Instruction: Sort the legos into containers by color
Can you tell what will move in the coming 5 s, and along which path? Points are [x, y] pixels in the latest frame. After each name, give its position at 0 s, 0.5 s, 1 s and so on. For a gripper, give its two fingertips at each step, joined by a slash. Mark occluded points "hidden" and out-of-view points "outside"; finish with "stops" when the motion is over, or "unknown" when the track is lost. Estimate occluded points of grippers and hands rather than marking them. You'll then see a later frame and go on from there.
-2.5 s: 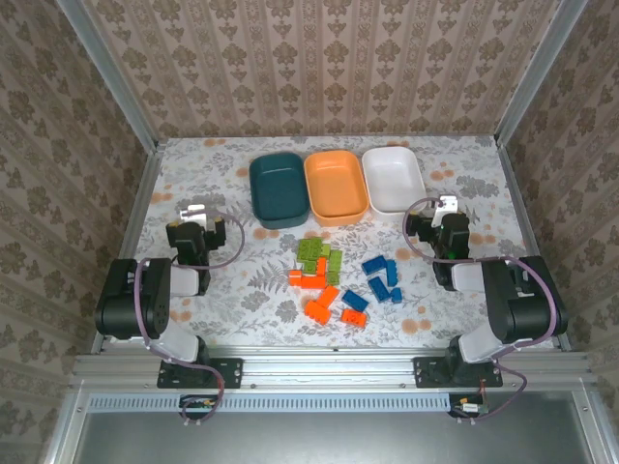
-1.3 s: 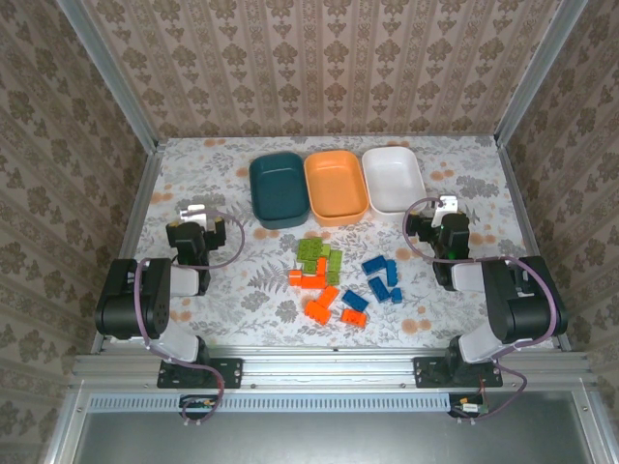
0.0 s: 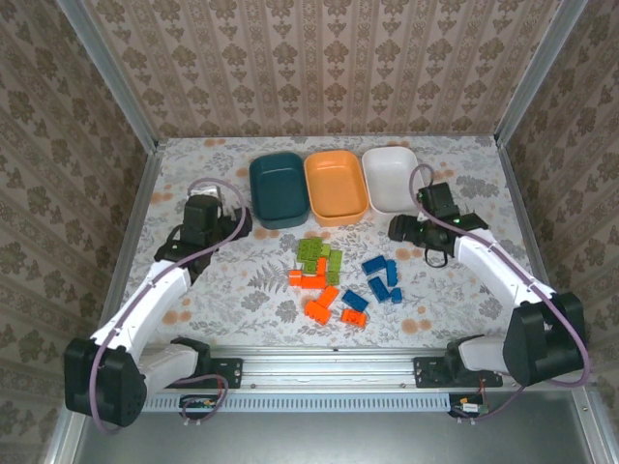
narrow blue lego brick: [392, 273] [392, 273] [392, 273] hidden hidden hidden [384, 195] stops
robot's left gripper: [206, 219]/[241, 213] [236, 236]/[267, 236] [236, 238]/[267, 238] [236, 240]/[267, 240] [243, 241]/[272, 238] [244, 242]/[272, 238] [244, 244]/[272, 240] [247, 244]/[274, 239] [254, 248]/[281, 243] stops
robot's right gripper: [396, 230]/[423, 236] [387, 269]/[407, 270] [388, 274]/[403, 275] [395, 272]/[401, 273] [388, 206]/[395, 207] [381, 191]/[388, 192] [382, 188]/[394, 190] [391, 228]/[410, 230] [395, 293]/[412, 294] [392, 292]/[403, 293] [397, 291]/[403, 292]

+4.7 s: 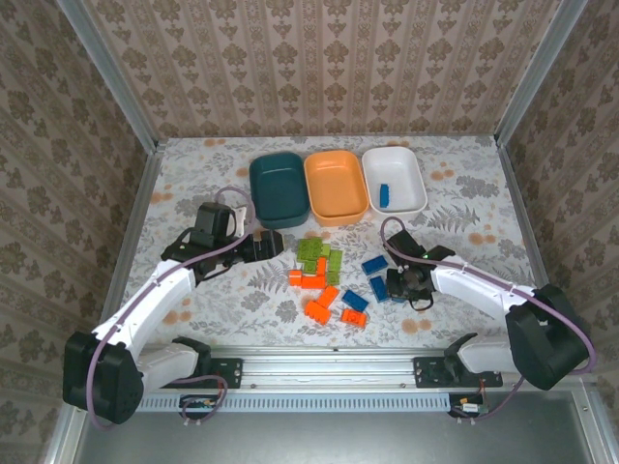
small blue lego brick: [398, 295] hidden hidden [394, 196] stops
blue lego brick: [374, 265] [374, 265] [374, 265] [374, 265] [374, 265] hidden hidden [370, 265] [371, 257] [379, 226] [394, 172]
robot's left gripper: [254, 249]/[281, 244] [253, 249]/[281, 244] [254, 250]/[281, 246] [251, 253]/[279, 249] [251, 254]/[279, 250] [251, 251]/[278, 247] [250, 254]/[277, 250] [250, 255]/[277, 250] [249, 257]/[276, 253] stops
robot's right gripper: [393, 292]/[401, 293] [397, 286]/[403, 287] [392, 211]/[397, 213] [389, 192]/[398, 194] [390, 185]/[406, 189] [366, 260]/[394, 258] [363, 274]/[392, 271] [359, 269]/[386, 266] [357, 261]/[379, 258] [368, 220]/[391, 220] [389, 164]/[409, 169]

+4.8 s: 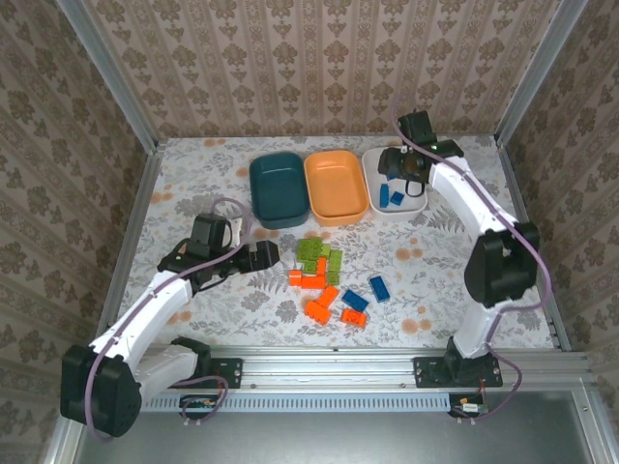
blue lego brick: [379, 289] [379, 289] [379, 289] [379, 289] [379, 289] [379, 289] [379, 287] [375, 274] hidden hidden [378, 170]
robot's left gripper: [250, 260]/[277, 254] [249, 262]/[276, 256] [250, 256]/[278, 250] [248, 257]/[272, 251] [257, 267]/[281, 261] [268, 271]/[294, 264] [269, 262]/[296, 256] [260, 260]/[286, 253] [253, 260]/[278, 253] [251, 262]/[276, 255] [255, 265]/[281, 257]
robot's right gripper: [387, 166]/[409, 171] [385, 171]/[403, 176] [381, 168]/[405, 175] [378, 187]/[407, 192] [381, 273]/[408, 272] [376, 287]/[399, 285] [373, 294]/[391, 292] [367, 270]/[378, 269] [369, 170]/[379, 172] [377, 163]/[386, 165] [374, 165]/[391, 169]

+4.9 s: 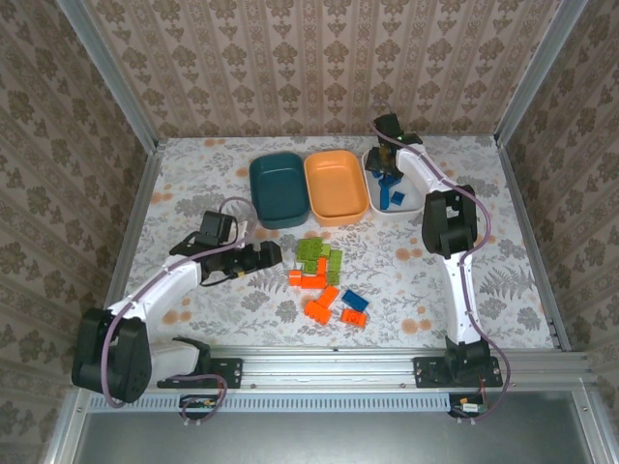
small orange lego brick: [295, 277] [295, 277] [295, 277] [295, 277] [292, 274] [277, 243] [265, 185] [267, 190] [270, 195] stops
robot's left gripper: [254, 267]/[280, 258] [277, 260]/[302, 260] [287, 270]/[308, 273] [289, 275]/[306, 278] [290, 277]/[300, 278] [269, 243]/[279, 244] [260, 184]/[269, 183] [266, 191]/[275, 191] [263, 192]/[280, 191] [264, 189]/[287, 191] [249, 221]/[274, 223]
robot's right gripper: [374, 165]/[391, 170] [370, 165]/[391, 169] [368, 251]/[389, 253] [365, 245]/[386, 247] [365, 245]/[386, 248] [354, 273]/[376, 272] [355, 314]/[380, 312] [348, 328]/[377, 324] [344, 318]/[375, 317] [340, 312]/[370, 312] [343, 312]/[369, 313]

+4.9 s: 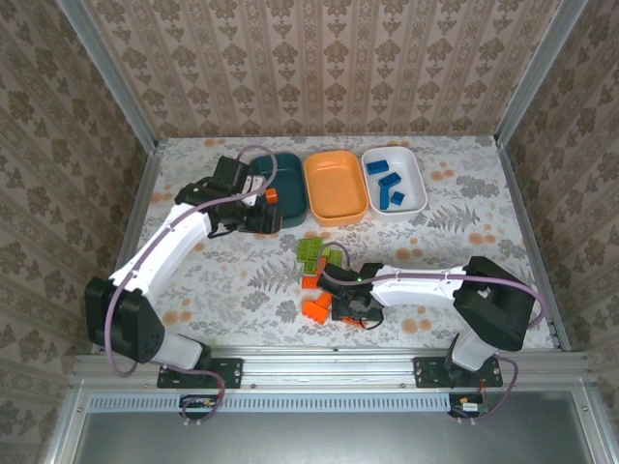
stepped orange lego brick: [354, 318] [358, 319] [331, 274] [304, 229] [280, 193] [281, 201] stops
small green lego brick: [309, 267] [309, 267] [309, 267] [309, 267] [309, 267] [309, 267] [309, 267] [309, 267] [309, 267] [302, 269] [278, 281]
robot's left gripper: [251, 222]/[276, 224] [249, 223]/[273, 224] [248, 224]/[273, 225] [244, 236]/[269, 236] [230, 258]/[256, 259] [225, 262]/[252, 262] [243, 264]/[270, 266] [299, 265]/[319, 271] [321, 261]/[335, 266] [317, 259]/[331, 264] [315, 263]/[329, 268]
robot's right gripper: [342, 312]/[368, 312] [349, 314]/[376, 316] [358, 312]/[379, 314] [323, 221]/[344, 223] [271, 186]/[289, 187] [269, 183]/[293, 184] [275, 164]/[301, 164] [351, 250]/[375, 251] [371, 258]/[395, 262] stops

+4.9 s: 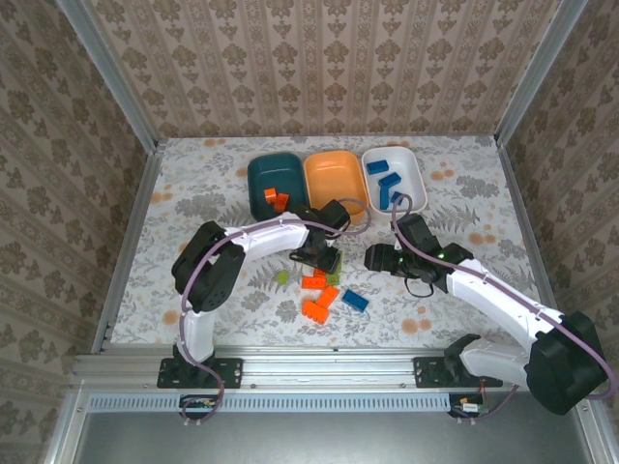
narrow orange lego brick: [320, 269] [320, 269] [309, 268] hidden [277, 184] [275, 174] stops
small green lego brick: [281, 277] [265, 294] [265, 294] [265, 294] [265, 294] [265, 294] [265, 294] hidden hidden hidden hidden
robot's left gripper: [315, 263]/[329, 268] [315, 262]/[327, 267] [307, 262]/[316, 266] [280, 196]/[291, 198] [272, 179]/[282, 180] [264, 171]/[278, 171] [260, 170]/[278, 170] [242, 226]/[269, 230] [244, 297]/[269, 300] [254, 296]/[273, 297] [264, 297]/[272, 297]
robot's right gripper: [370, 258]/[393, 262] [370, 258]/[393, 263] [370, 258]/[393, 263] [359, 263]/[381, 267] [338, 289]/[362, 288] [341, 294]/[366, 292] [339, 286]/[366, 281] [336, 279]/[364, 274] [352, 274]/[380, 273] [358, 282]/[386, 281] [365, 277]/[393, 277]

